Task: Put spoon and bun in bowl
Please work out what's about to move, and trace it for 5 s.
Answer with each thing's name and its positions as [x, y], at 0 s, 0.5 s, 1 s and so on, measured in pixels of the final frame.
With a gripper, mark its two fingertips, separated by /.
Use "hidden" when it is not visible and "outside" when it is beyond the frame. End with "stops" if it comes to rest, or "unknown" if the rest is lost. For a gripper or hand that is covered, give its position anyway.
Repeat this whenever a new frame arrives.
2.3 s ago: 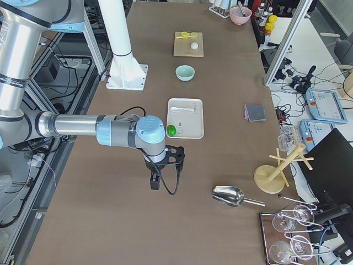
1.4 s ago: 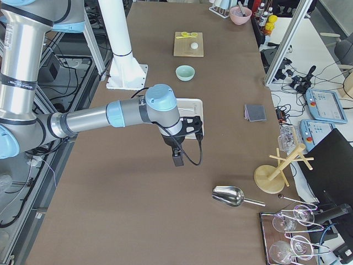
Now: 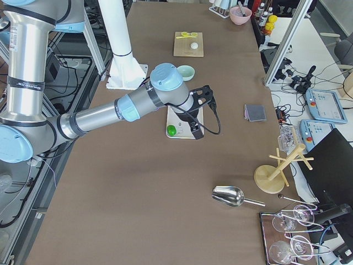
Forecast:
white spoon: hidden [181, 109] [181, 109] [181, 109] [181, 109] [182, 108] [182, 107] [185, 92] [188, 75] stops
robot's left gripper: outside outside [209, 2]/[205, 6] [209, 4]/[204, 8] stops
robot's right gripper: [195, 119]/[201, 137] [199, 100]/[205, 116] [194, 99]/[196, 112] [182, 101]/[183, 112] [182, 104]/[183, 110] [183, 107]/[184, 112] [185, 108]/[185, 111] [190, 94]/[190, 95] [193, 74]/[192, 75] [191, 71]/[190, 73] [193, 67]/[188, 72]

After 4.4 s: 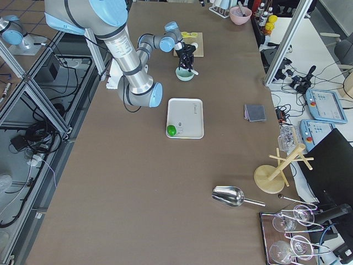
white bun: [194, 45] [194, 45] [194, 45] hidden hidden hidden hidden [188, 58] [185, 64] [181, 71] [181, 71]
robot's left gripper: [208, 5]/[203, 9] [208, 5]/[203, 9] [206, 15]/[202, 19] [199, 34]/[195, 39] [194, 42]/[191, 47] [194, 47]/[193, 48] [195, 51]/[194, 51] [187, 62]/[186, 62] [184, 64]/[181, 66] [193, 51]/[189, 55] [207, 22]/[201, 26]
robot's right gripper: [192, 71]/[190, 72] [192, 70]/[189, 73] [195, 62]/[190, 70] [201, 70]/[201, 80] [204, 86]/[207, 98] [205, 88]/[208, 100] [205, 91]/[208, 103] [207, 95]/[210, 107] [208, 101]/[210, 113] [206, 121]/[210, 135] [189, 153]/[195, 170]

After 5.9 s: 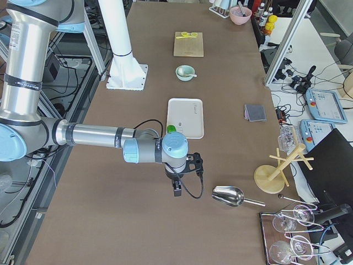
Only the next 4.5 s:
robot's left gripper: outside/[198, 2] outside outside stops

